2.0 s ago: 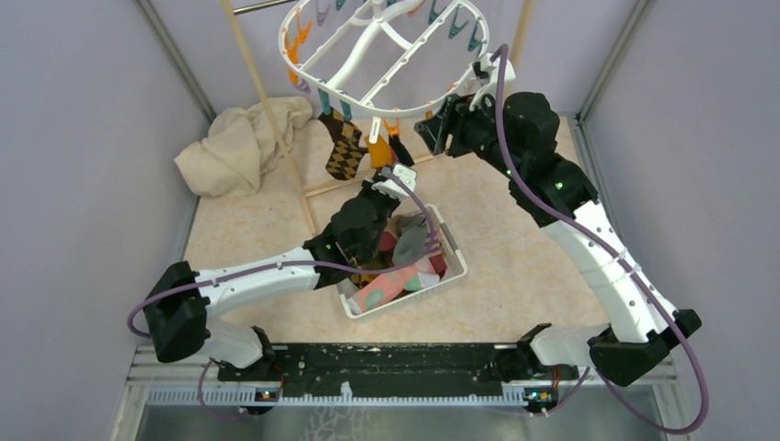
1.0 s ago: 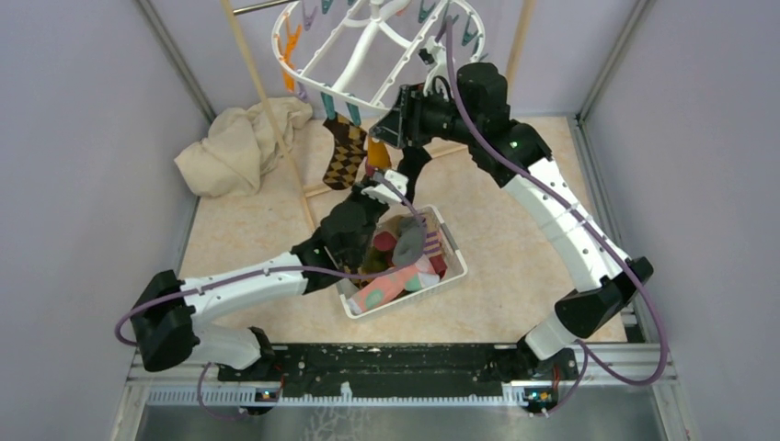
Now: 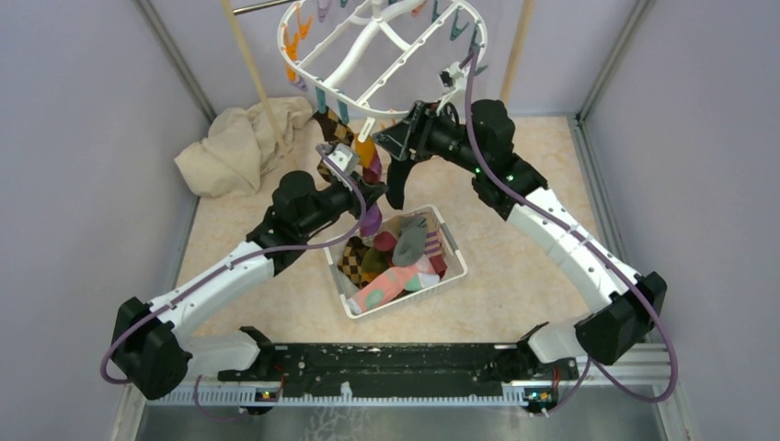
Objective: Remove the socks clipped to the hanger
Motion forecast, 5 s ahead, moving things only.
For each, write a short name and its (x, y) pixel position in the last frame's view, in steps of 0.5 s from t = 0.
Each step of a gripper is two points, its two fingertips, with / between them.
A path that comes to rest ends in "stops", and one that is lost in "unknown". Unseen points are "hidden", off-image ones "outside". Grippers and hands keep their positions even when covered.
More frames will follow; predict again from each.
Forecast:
purple and orange sock: (369, 185) (374, 187) (381, 194) (385, 199) (385, 199) (385, 199) (385, 199) (384, 200) (383, 203) (377, 217) (369, 240)
black sock: (399, 175) (397, 172) (403, 171) (406, 172) (404, 167) (405, 161) (407, 160) (408, 162) stops
robot's left gripper: (385, 184)/(387, 185) (395, 193)/(396, 194) (402, 192)/(403, 193) (406, 199)/(407, 200) (407, 201)/(407, 202) (409, 204)/(410, 205) (410, 204)/(410, 205) (409, 205)/(410, 206) (409, 207)/(409, 208) (400, 221)/(401, 222) (379, 252)/(385, 255)
robot's right gripper: (373, 136)/(389, 134) (374, 133)/(387, 129) (367, 139)/(379, 136) (372, 143)/(389, 141) (372, 133)/(389, 132) (371, 126)/(386, 126) (369, 121)/(383, 122) (370, 119)/(382, 121) (377, 118)/(378, 118) stops

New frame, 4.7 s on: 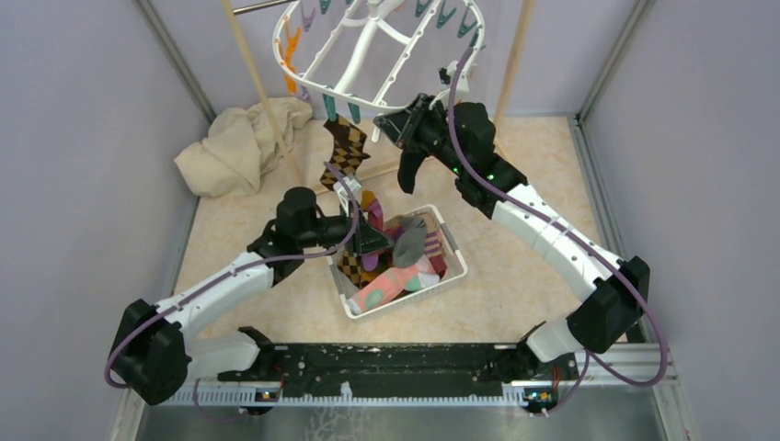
purple and orange sock: (372, 229) (366, 250) (363, 250) (360, 251) stops
black sock: (411, 163) (413, 167) (420, 164) (410, 162) (409, 167) (402, 164) (398, 164) (393, 165) (389, 171) (386, 179) (386, 180)
brown argyle sock: (345, 152) (343, 151) (347, 152) (340, 149) (340, 152) (335, 145) (336, 148) (332, 145) (328, 140) stops
robot's left gripper: (393, 242)/(394, 242) (366, 253)/(387, 261) (364, 242)/(387, 250) (364, 248)/(391, 258) (355, 228)/(388, 243) (345, 229)/(379, 243) (345, 227)/(379, 240) (343, 224)/(377, 237) (345, 225)/(378, 238) (361, 211)/(387, 228) (375, 209)/(397, 230)
robot's right gripper: (378, 120)/(381, 120) (379, 120)/(382, 120) (376, 137)/(397, 135) (409, 170)/(432, 162) (410, 173)/(434, 166) (404, 188)/(431, 179) (381, 186)/(406, 177) (383, 173)/(397, 172) (383, 165)/(384, 165) (384, 170)/(384, 169) (381, 178)/(381, 178)

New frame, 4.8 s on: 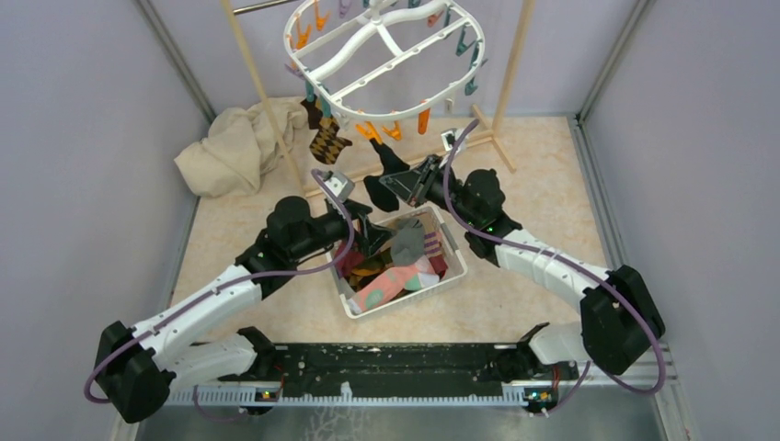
black sock: (386, 179) (386, 181) (387, 183) (390, 178) (396, 173) (403, 171) stops
brown argyle sock: (325, 134) (326, 137) (327, 139) (330, 144) (335, 147) (340, 150) stops
robot's left gripper: (373, 210)/(395, 231) (373, 203)/(397, 222) (383, 203)/(394, 212) (394, 208)/(395, 209) (403, 206)/(404, 206) stops
robot's right gripper: (381, 177)/(382, 177) (381, 182)/(381, 182) (380, 186)/(381, 186) (391, 192)/(402, 190) (424, 183)/(439, 177) (406, 149)/(424, 140) (396, 132)/(416, 122) (395, 118)/(417, 108) (394, 119)/(417, 108) (393, 120)/(416, 109) (397, 115)/(407, 110)

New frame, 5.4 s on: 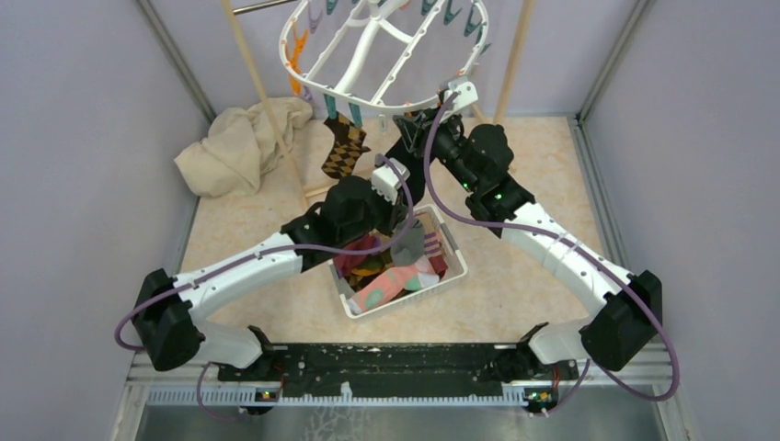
white round clip hanger: (383, 49) (379, 47) (380, 47) (377, 47) (368, 47) (385, 42) (402, 37) (416, 38) (418, 37) (420, 37) (414, 39)
black sock: (407, 171) (400, 175) (398, 202) (397, 235) (396, 246) (393, 248) stops
brown argyle sock: (345, 147) (344, 151) (343, 151) (344, 150) (352, 155) (371, 145) (385, 135) (373, 136) (381, 133) (378, 136) (371, 147)
robot's left gripper: (407, 208)/(408, 208) (392, 215)/(394, 215) (390, 222)/(391, 223) (395, 238)/(397, 239) (383, 247)/(408, 265) (373, 225)/(400, 246) (352, 208)/(383, 221) (340, 172)/(370, 181) (356, 151)/(380, 164) (373, 152)/(375, 153) (373, 157)/(373, 157)
robot's right gripper: (396, 115)/(404, 111) (397, 112)/(404, 109) (395, 113)/(401, 110) (397, 115)/(404, 113) (419, 110)/(425, 108) (445, 91)/(452, 89) (450, 88)/(455, 87) (442, 93)/(447, 91) (441, 88)/(446, 86) stops

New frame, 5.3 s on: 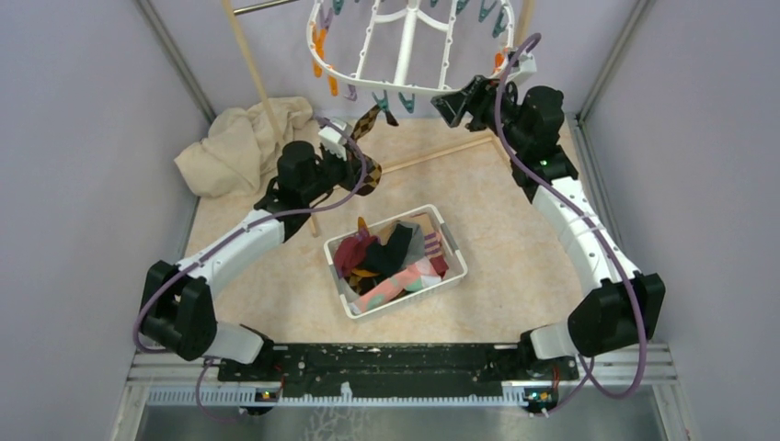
brown argyle sock: (366, 155) (377, 157) (388, 159) (397, 161) (397, 166) (386, 167) (378, 165) (373, 163) stops
robot's left gripper: (372, 162)/(372, 162) (384, 171)/(384, 171) (392, 168)/(392, 168) (405, 170)/(405, 170) (409, 177)/(409, 177) (392, 174)/(392, 174) (382, 172)/(382, 172) (377, 164)/(377, 164) stops
robot's right gripper: (435, 98)/(458, 97) (466, 121)/(496, 122) (463, 141)/(476, 138) (407, 134)/(416, 129) (389, 116)/(410, 105) (381, 116)/(405, 104) (383, 105)/(408, 94) (383, 104)/(407, 94) (377, 109)/(402, 99) (377, 104)/(400, 95) (376, 102)/(397, 93)

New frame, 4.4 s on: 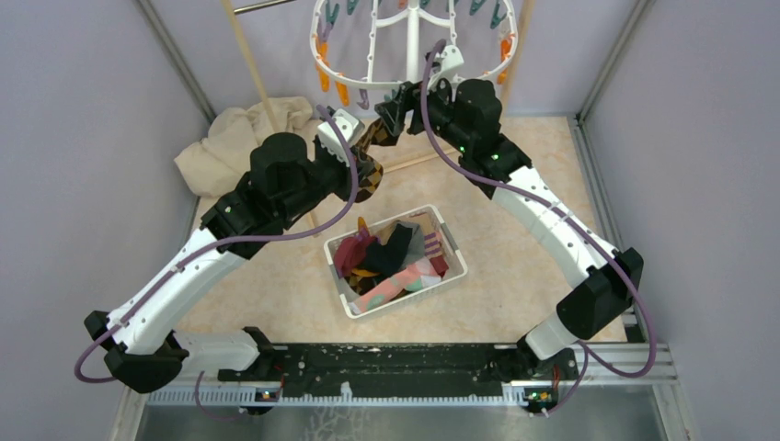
white round clip hanger: (413, 40) (419, 38) (422, 37) (425, 36) (428, 35) (429, 34) (430, 33) (435, 34) (430, 38) stops
brown argyle sock: (370, 161) (368, 162) (370, 163) (373, 166) (375, 170) (376, 182) (380, 182) (386, 218) (385, 251) (382, 254) (382, 257)
robot's left gripper: (373, 163)/(373, 163) (371, 162)/(371, 162) (373, 164)/(373, 164) (377, 166)/(377, 166) (379, 171)/(379, 171) (378, 172)/(378, 172) (383, 172)/(383, 172) (393, 202)/(393, 202) (389, 255)/(389, 255) (379, 245)/(401, 259) (368, 220)/(394, 234)
robot's right gripper: (377, 105)/(400, 96) (377, 103)/(398, 94) (375, 101)/(396, 93) (377, 97)/(399, 91) (379, 94)/(398, 90) (385, 88)/(392, 87) (373, 98)/(399, 92) (403, 160)/(435, 154) (414, 211)/(438, 204) (412, 230)/(433, 223) (397, 252)/(418, 242)

